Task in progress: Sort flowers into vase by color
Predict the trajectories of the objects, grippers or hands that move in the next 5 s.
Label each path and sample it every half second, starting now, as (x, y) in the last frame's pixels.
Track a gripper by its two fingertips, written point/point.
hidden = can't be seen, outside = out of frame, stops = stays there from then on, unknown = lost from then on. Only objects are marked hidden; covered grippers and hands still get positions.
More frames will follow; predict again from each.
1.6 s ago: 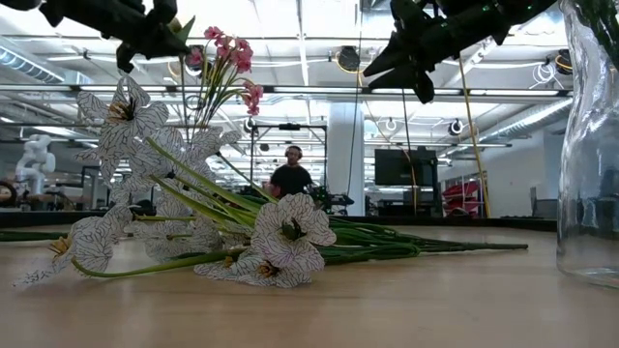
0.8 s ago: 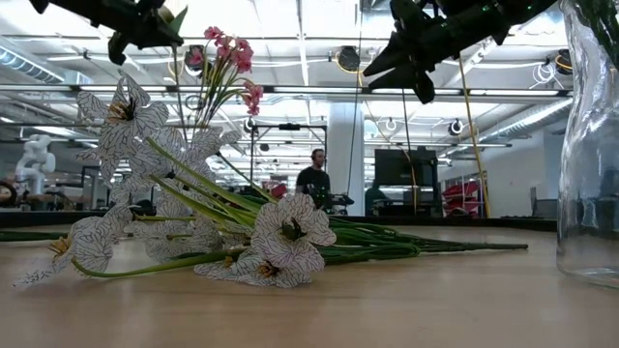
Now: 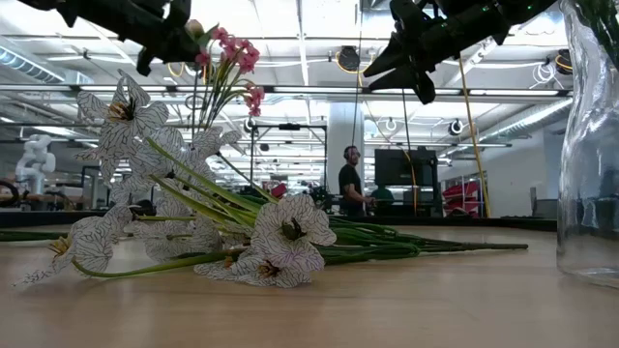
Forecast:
pale pink rose stem: (197, 63) (198, 83) (198, 104) (199, 106) (203, 104) (207, 107) stops
robot's left gripper: (208, 58)/(209, 58) (212, 87)/(213, 87) (205, 110)/(206, 109) (206, 110)/(209, 108) (200, 106)/(211, 98) (179, 82)/(192, 75) (159, 82)/(173, 69) (175, 105)/(192, 91) (177, 126)/(199, 110) (172, 133)/(194, 117) (159, 140)/(176, 126)
robot's right gripper: (364, 77)/(368, 88) (365, 78)/(369, 89) (365, 78)/(369, 89) (364, 78)/(369, 89) (364, 78)/(369, 89) (366, 81)/(371, 92) (368, 85)/(373, 96) (397, 119)/(401, 127) (398, 120)/(402, 128) (436, 141)/(443, 148) (492, 137)/(505, 143)

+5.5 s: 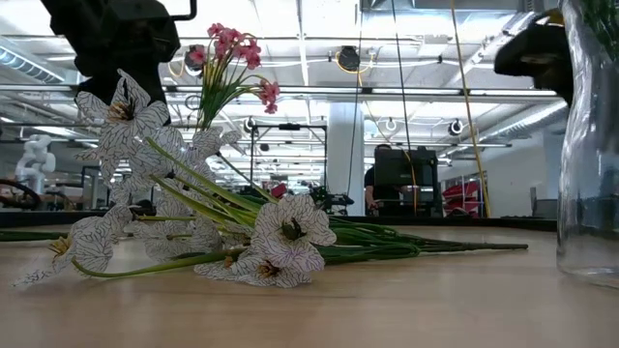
single red flower stem: hidden hidden hidden (602, 222) (557, 113) (513, 3) hidden hidden (602, 24) stops
robot's left gripper: (157, 136)/(169, 122) (162, 132)/(174, 116) (162, 132)/(174, 116) (164, 132)/(176, 116) stops
robot's right gripper: (596, 147)/outside outside outside outside outside outside outside outside outside outside outside

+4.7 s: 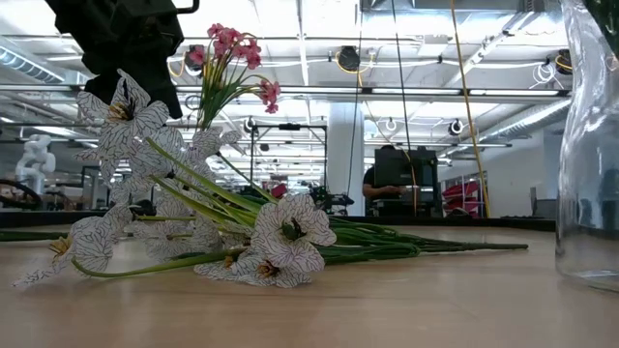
bunch of red flowers: (24, 236) (24, 236) (24, 236) (24, 236) (24, 236) (24, 231) (35, 145) (92, 47) (174, 33) (240, 28) (288, 25)
robot's left gripper: (167, 130)/(180, 115) (167, 131)/(180, 115) (166, 131)/(179, 115) (136, 137)/(146, 115) outside outside (15, 172)/(16, 171) (121, 95)/(123, 94) (266, 46)/(266, 44) (305, 41)/(305, 39) (330, 30)/(330, 28)
robot's right gripper: outside outside outside outside/(549, 8) (515, 27)/(513, 34) (496, 46)/(495, 51) (483, 62)/(481, 62) (480, 63)/(478, 64) (477, 64)/(473, 62) (424, 68)/(419, 65) (364, 45)/(361, 40)

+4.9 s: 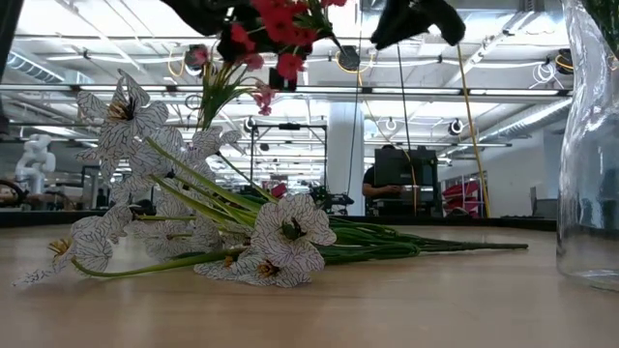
bunch of red flowers: (288, 25) (288, 23) (289, 21) (298, 19) (317, 19) (364, 15) (418, 10) hidden hidden hidden hidden
robot's left gripper: (327, 28)/(328, 26) (329, 27)/(329, 25) (330, 24)/(330, 22) (333, 31)/(334, 26) (329, 35)/(330, 20) outside outside outside (218, 2)/outside outside outside
robot's right gripper: (377, 50)/(373, 45) (348, 41)/(342, 29) (332, 55)/(327, 44) (334, 56)/(334, 55) (341, 64)/(341, 63) (387, 57)/(386, 57) (460, 34)/(460, 34) (480, 12)/(480, 13) outside outside outside

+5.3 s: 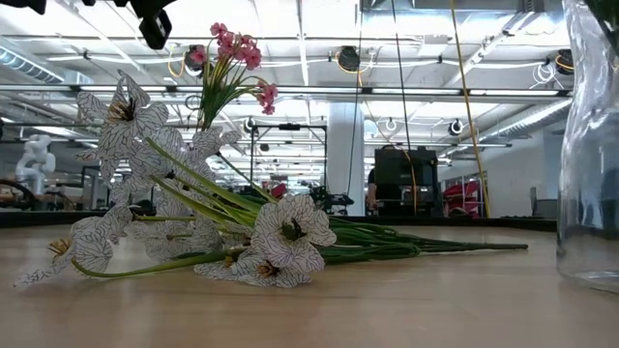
single red flower stem: (605, 24) (593, 36) (584, 43) (586, 43) (588, 43) (593, 39) (599, 33) (601, 27) (605, 20) (600, 16) (597, 15)
bunch of red flowers: (607, 17) (598, 31) (590, 39) (592, 38) (590, 35) (594, 30) (600, 24) (602, 21) (610, 16) stops
clear glass vase: (593, 149) (587, 148) (582, 148) (584, 148) (589, 146) (595, 146) (600, 147) (604, 149) (610, 151) stops
robot's left gripper: outside outside outside outside (214, 9)/outside (217, 13)/outside (217, 13)/outside (217, 13)/outside (216, 14)/(213, 0) (212, 27)/(209, 14) (212, 27)/(209, 14)
robot's right gripper: outside outside outside outside outside outside/(570, 6) outside outside/(605, 5) outside outside outside

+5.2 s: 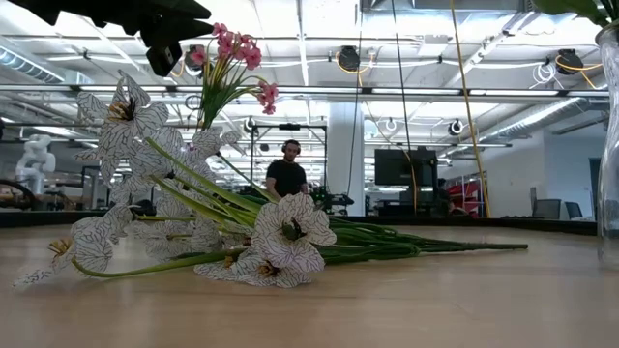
robot's left gripper: (212, 28)/(209, 14) (212, 27)/(209, 14) (213, 29)/(210, 16) (223, 61)/(224, 50) (225, 77)/(229, 66) (174, 118)/(187, 111) outside outside outside outside outside
robot's right gripper: outside (601, 48)/(602, 52) (549, 152)/(549, 152) (478, 136)/(478, 136) (449, 150)/(449, 150) (442, 180)/(442, 180) stops

